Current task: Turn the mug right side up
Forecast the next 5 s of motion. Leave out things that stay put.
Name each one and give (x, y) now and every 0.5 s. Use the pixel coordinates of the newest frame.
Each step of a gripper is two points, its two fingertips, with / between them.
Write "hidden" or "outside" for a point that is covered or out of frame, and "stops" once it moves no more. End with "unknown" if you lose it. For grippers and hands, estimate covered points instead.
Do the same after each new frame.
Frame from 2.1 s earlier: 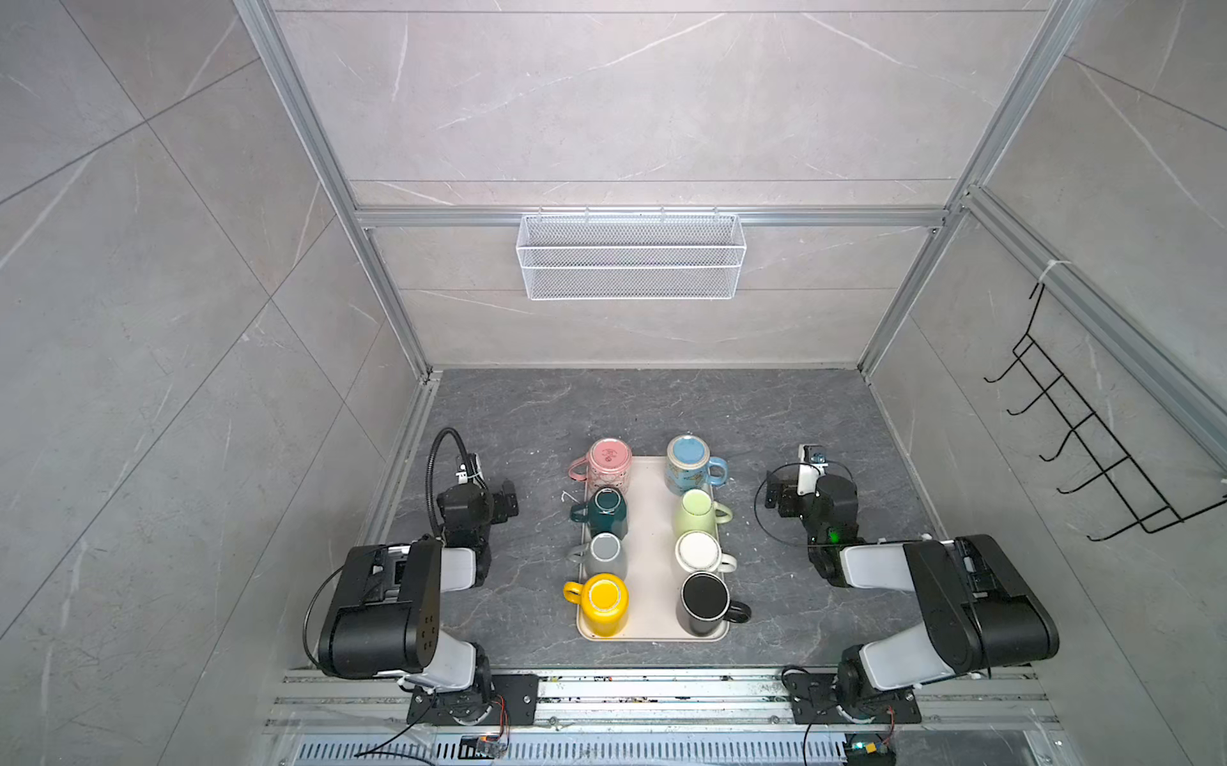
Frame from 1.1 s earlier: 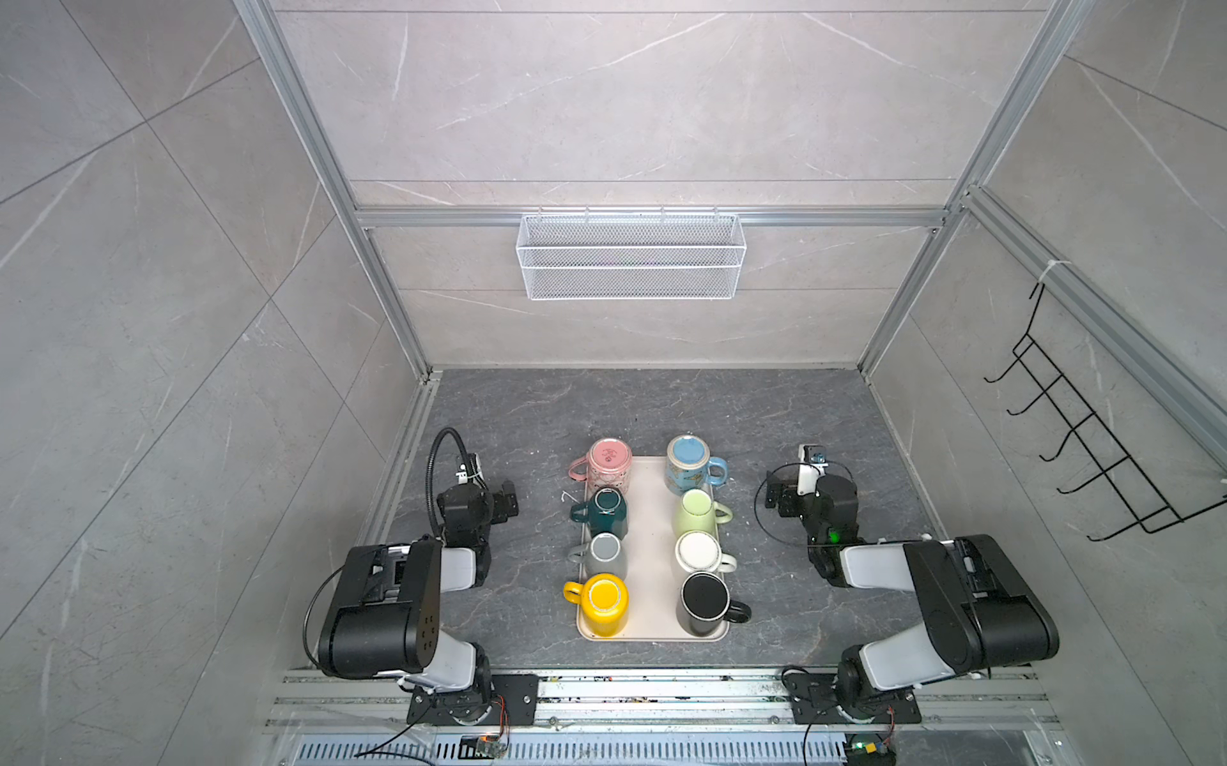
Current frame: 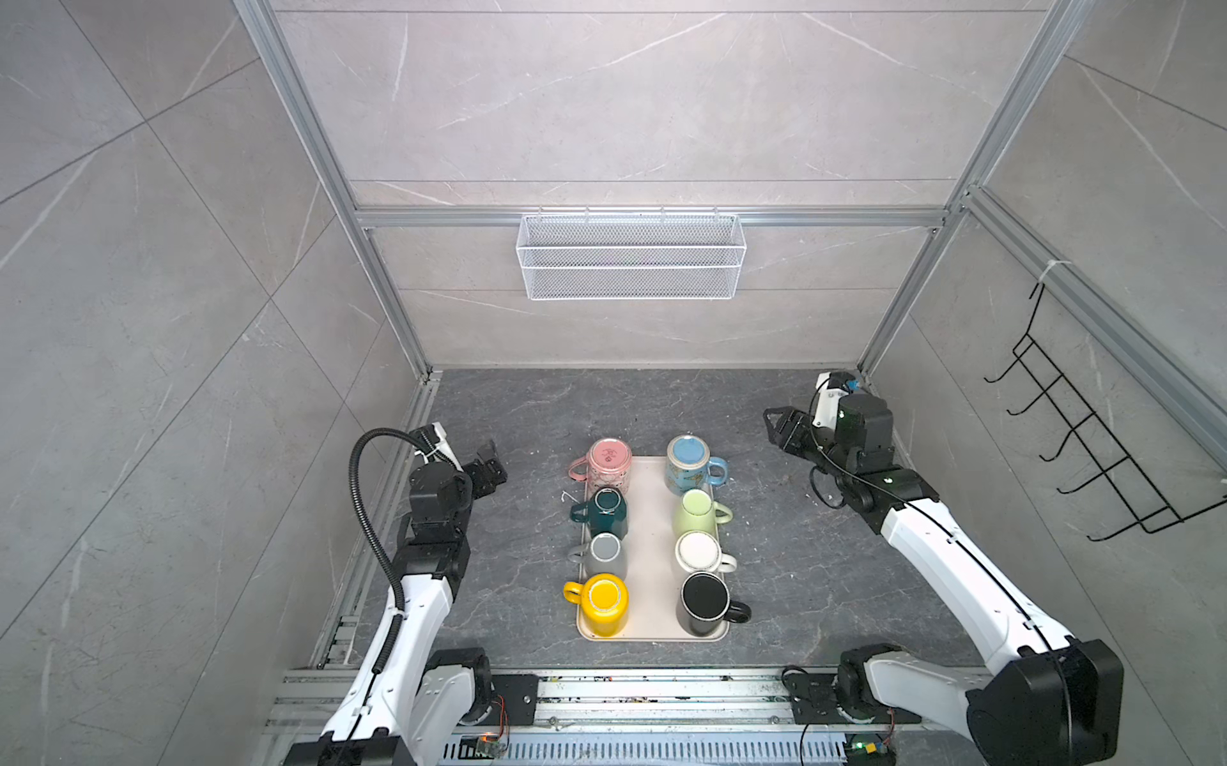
right gripper: (771, 439)/(765, 412) (760, 469)/(749, 444) (736, 476)/(736, 447) (716, 480)/(724, 448) (713, 470)/(718, 443) (710, 461)/(714, 443) (706, 448)/(707, 437) (700, 444)/(702, 433) (690, 440)/(692, 429) (684, 437)/(686, 425) (677, 421)/(679, 412)

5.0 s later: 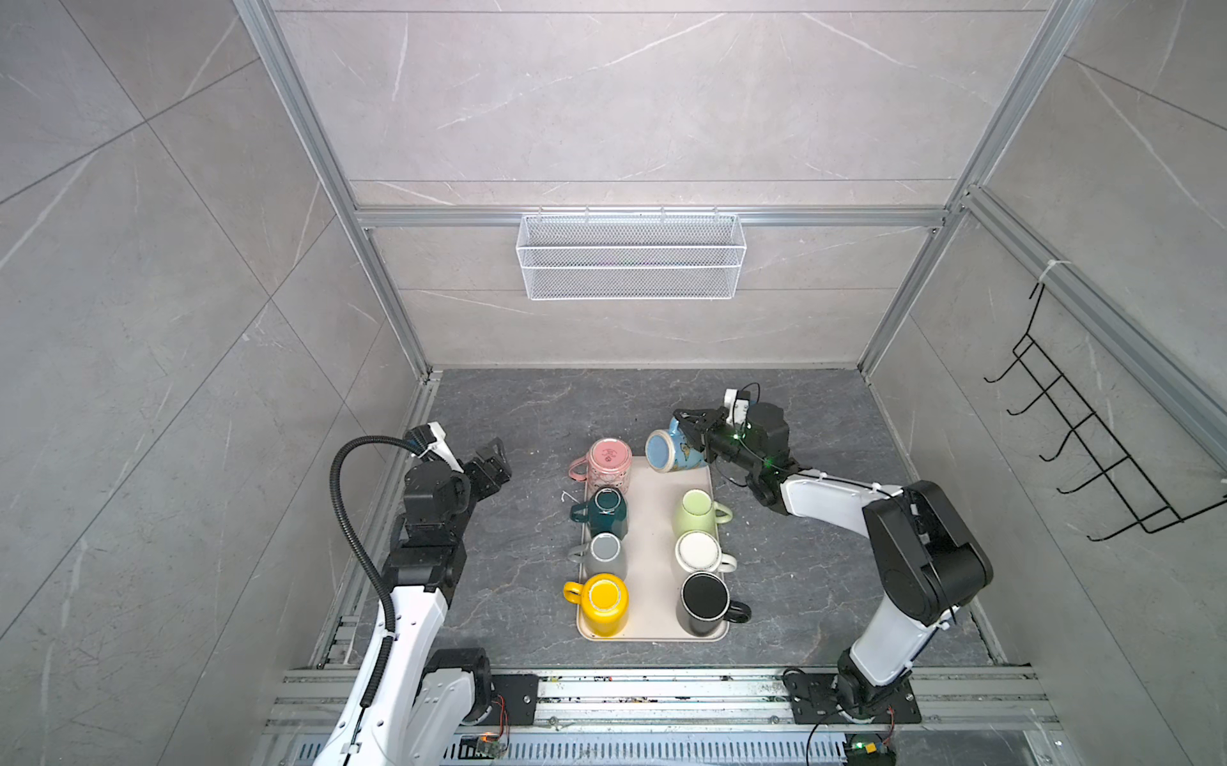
blue mug with yellow interior: (675, 446) (681, 425) (684, 418) (684, 413) (677, 414) (671, 419) (667, 423) (665, 422) (661, 419) (654, 418) (625, 409)
left gripper: (508, 469)/(497, 439) (520, 433)/(521, 400) (538, 414)/(544, 385) (569, 418)/(584, 389) (600, 439)/(620, 410) (615, 444)/(631, 417) (623, 446)/(637, 423) (628, 444)/(637, 428) (631, 440)/(635, 432) (627, 439)/(631, 431) (610, 428)/(611, 421)
right gripper: (677, 421)/(679, 412) (660, 416)/(663, 406) (651, 434)/(659, 426) (644, 444)/(654, 439) (640, 447)/(650, 441) (637, 452)/(646, 446) (633, 456)/(642, 450) (631, 456)/(645, 451) (628, 458)/(653, 455) (626, 455)/(661, 449) (640, 449)/(676, 433)

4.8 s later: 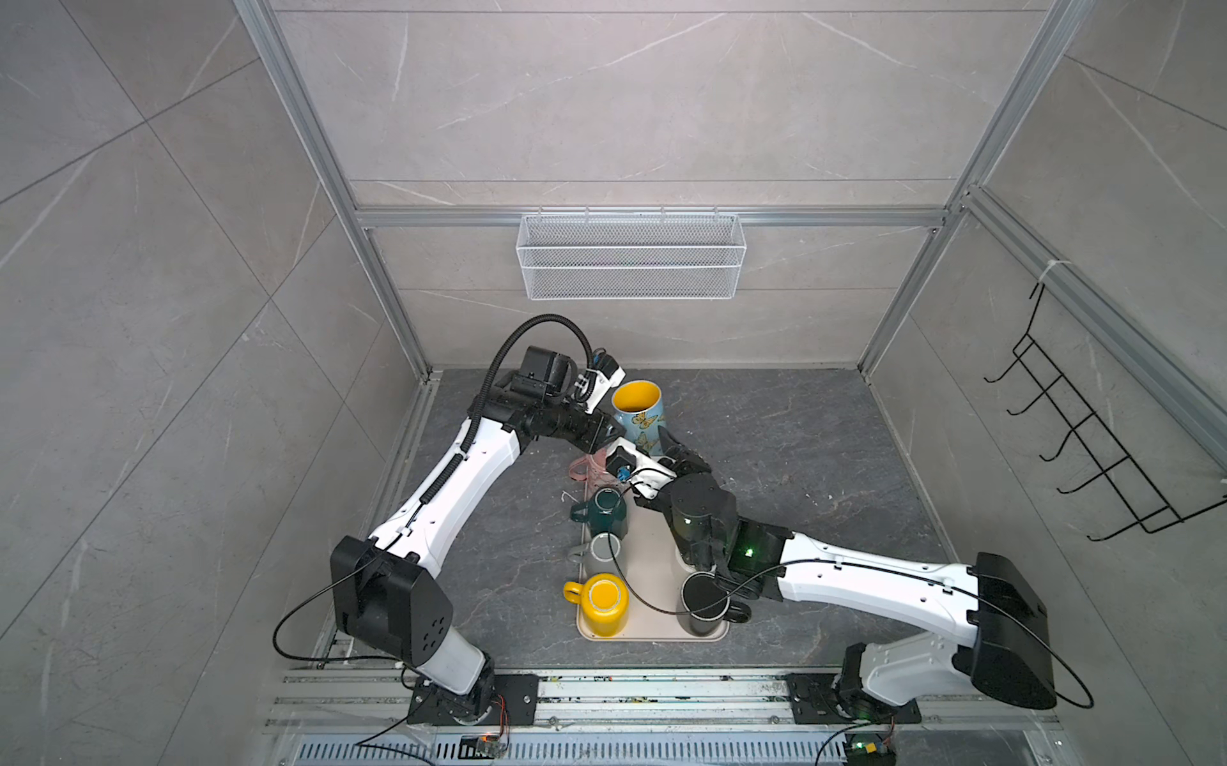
blue mug with yellow interior: (638, 416) (599, 396) (562, 392) (550, 401) stops
left gripper: (619, 435)/(623, 427) (591, 414)/(587, 408) (563, 409)/(556, 405) (552, 418)/(544, 414) (552, 422)/(544, 419) (554, 425)/(543, 419) (557, 427)/(538, 415) (558, 423)/(537, 402) (555, 434)/(540, 409) (551, 457)/(553, 427) (567, 478)/(564, 447)
right gripper: (629, 448)/(665, 431) (662, 452)/(698, 438) (678, 456)/(716, 444) (681, 458)/(719, 448) (676, 459)/(714, 450) (670, 463)/(709, 453) (669, 463)/(707, 454) (660, 462)/(698, 451) (663, 471)/(687, 448) (684, 472)/(678, 440) (691, 460)/(682, 429)

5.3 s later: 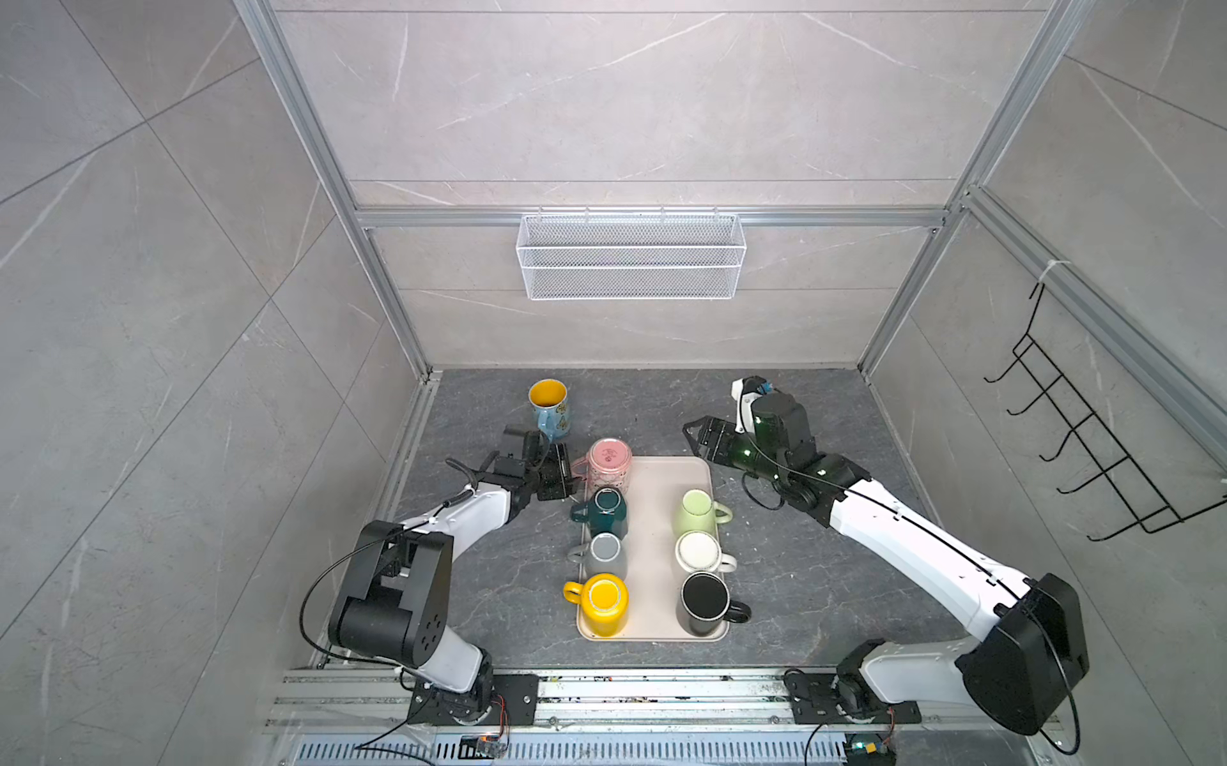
pink patterned mug: (606, 465) (606, 465) (606, 465) (608, 464) (611, 462) (607, 450) (600, 425) (599, 418) (610, 423) stops
left gripper: (575, 488)/(569, 458) (580, 483)/(574, 460) (582, 477)/(579, 463) (585, 468)/(583, 459) (590, 459)/(588, 450) (593, 436)/(591, 426) (600, 403)/(596, 394) (625, 409)/(618, 401) (653, 436)/(642, 429) stops

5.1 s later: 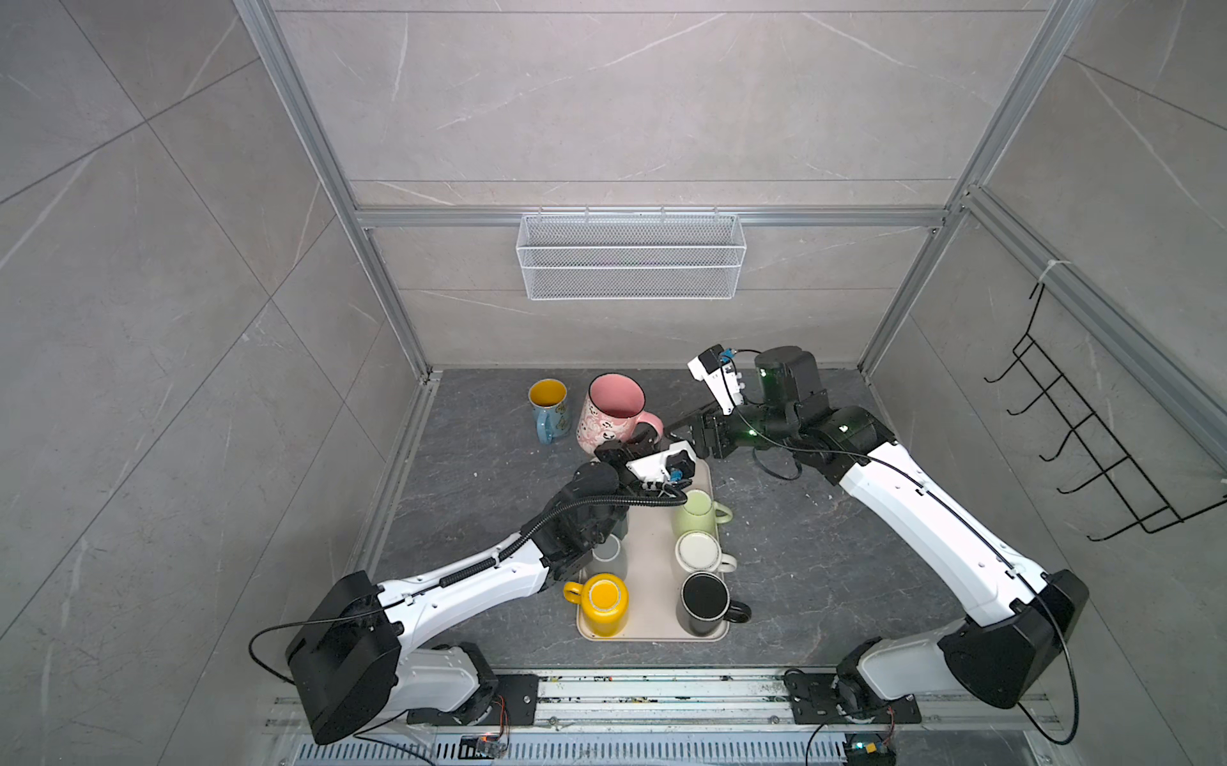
left gripper: (648, 435)/(637, 433) (648, 445)/(637, 442) (648, 456)/(637, 452) (648, 458)/(637, 454) (651, 458)/(638, 454) (656, 450)/(633, 455) (658, 442)/(623, 456) (639, 437)/(597, 447) (594, 427)/(555, 426) (574, 430)/(539, 426) (561, 435)/(530, 431)
right gripper: (679, 448)/(667, 427) (670, 450)/(662, 431) (661, 452)/(657, 434) (656, 453)/(653, 438) (657, 451)/(654, 439) (658, 444)/(656, 434) (658, 435)/(656, 425) (654, 425)/(653, 415) (644, 417)/(646, 407) (628, 414)/(631, 406) (610, 413)/(615, 406)

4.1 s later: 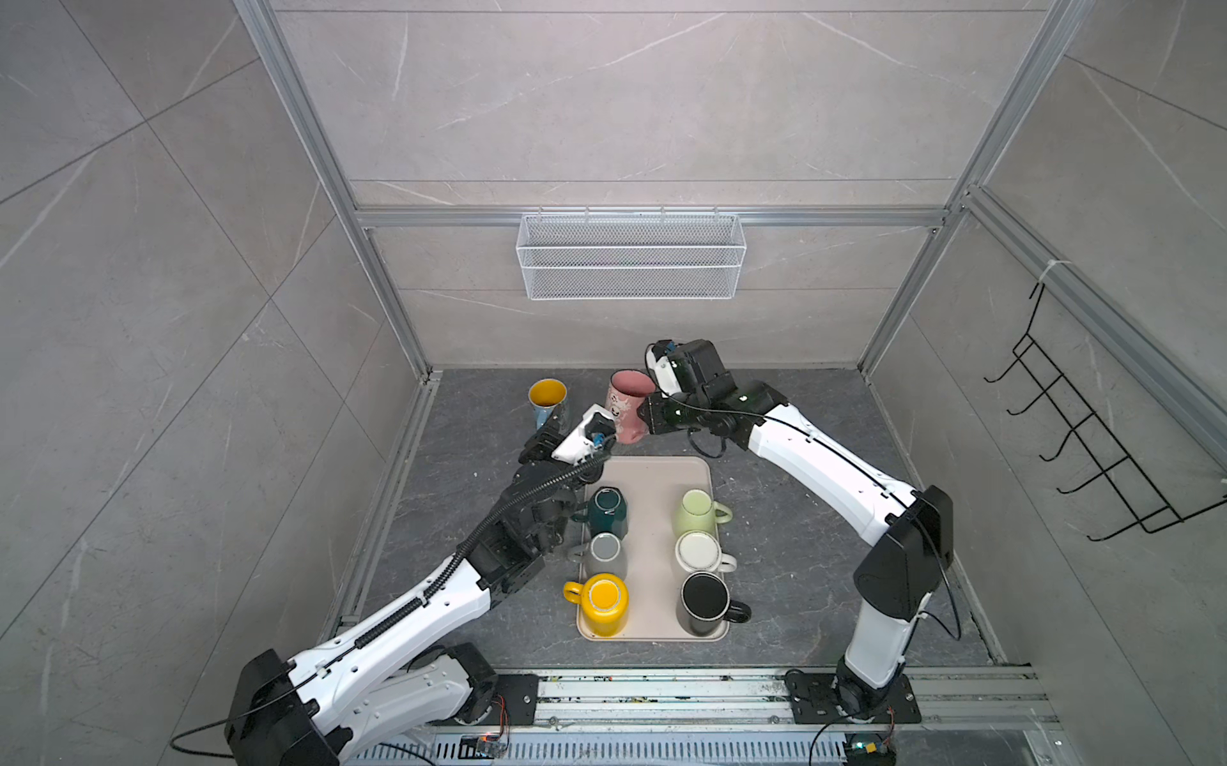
pink patterned mug: (629, 406) (616, 405) (603, 403) (592, 403) stops
left gripper: (585, 425)/(546, 421) (572, 431)/(537, 427) (559, 436)/(529, 432) (548, 440)/(521, 437) (548, 440)/(521, 437) (546, 441)/(519, 437) (545, 445)/(518, 442) (544, 448)/(517, 444) (543, 448)/(516, 444) (547, 450)/(520, 446) (557, 452)/(532, 445)
right gripper: (642, 416)/(644, 406) (624, 414)/(628, 406) (607, 413)/(611, 406) (592, 413)/(597, 407) (588, 418)/(594, 412) (584, 421)/(593, 416) (581, 423)/(594, 416) (577, 423)/(594, 415) (574, 423)/(594, 414) (584, 423)/(599, 404) (680, 446)/(672, 422)

